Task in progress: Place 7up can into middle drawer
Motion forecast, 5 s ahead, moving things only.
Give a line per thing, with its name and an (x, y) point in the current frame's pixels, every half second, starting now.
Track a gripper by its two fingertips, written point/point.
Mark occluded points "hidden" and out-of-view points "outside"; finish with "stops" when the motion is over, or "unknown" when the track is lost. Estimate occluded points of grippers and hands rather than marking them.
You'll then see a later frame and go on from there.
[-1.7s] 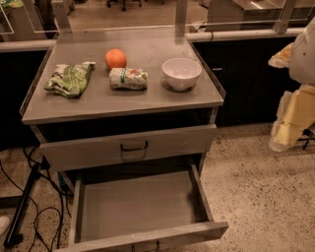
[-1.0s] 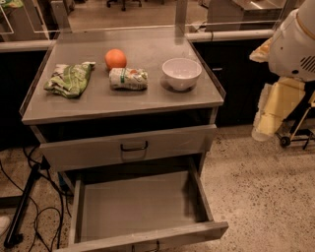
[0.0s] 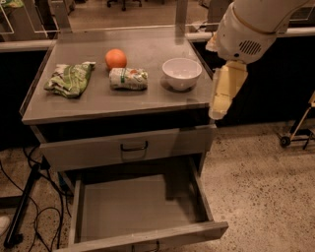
robot gripper with yellow fingers: (216, 117)/(212, 104) (198, 109)/(195, 97) (181, 101)/(177, 90) (166, 96)/(165, 85) (158, 96)/(157, 85) (150, 89)/(150, 78) (142, 81)/(142, 72) (130, 78)/(131, 69) (126, 84)/(128, 74) (123, 90)/(125, 78) (128, 94)/(130, 80)

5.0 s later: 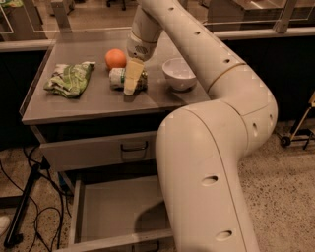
white and green 7up can: (128, 79) (128, 79) (128, 79) (128, 78) (128, 75) (123, 73) (127, 78) (137, 89) (151, 107) (149, 128) (150, 147)
robot gripper with yellow fingers: (128, 94)/(130, 80) (127, 92)/(130, 79) (127, 90)/(130, 78) (127, 88)/(130, 77) (126, 84)/(129, 73) (122, 84)/(125, 73) (126, 89)/(128, 78) (135, 100)/(138, 88) (148, 120)/(151, 106) (147, 140)/(149, 127) (147, 158)/(150, 145)

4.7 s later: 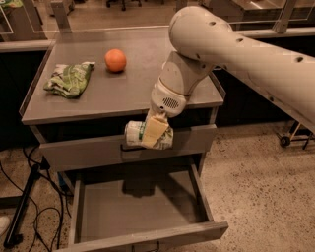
white and green 7up can: (149, 135) (150, 153) (151, 170) (152, 182) (150, 187) (148, 194) (147, 199) (146, 204) (144, 207) (144, 208) (145, 210)
robot gripper with yellow fingers: (147, 147)/(149, 134) (147, 164)/(150, 151) (147, 181)/(151, 168) (148, 192)/(151, 180) (146, 197)/(150, 185) (144, 203)/(148, 192) (142, 208)/(147, 197) (141, 213)/(146, 202) (139, 215)/(144, 205) (138, 216)/(143, 206) (139, 217)/(144, 208)

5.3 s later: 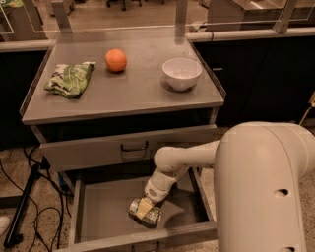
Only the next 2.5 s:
robot gripper with yellow fingers: (139, 219)/(145, 209) (140, 219)/(145, 210) (140, 219)/(146, 210) (139, 220)/(147, 210) (136, 222)/(147, 208) (133, 224)/(147, 207)

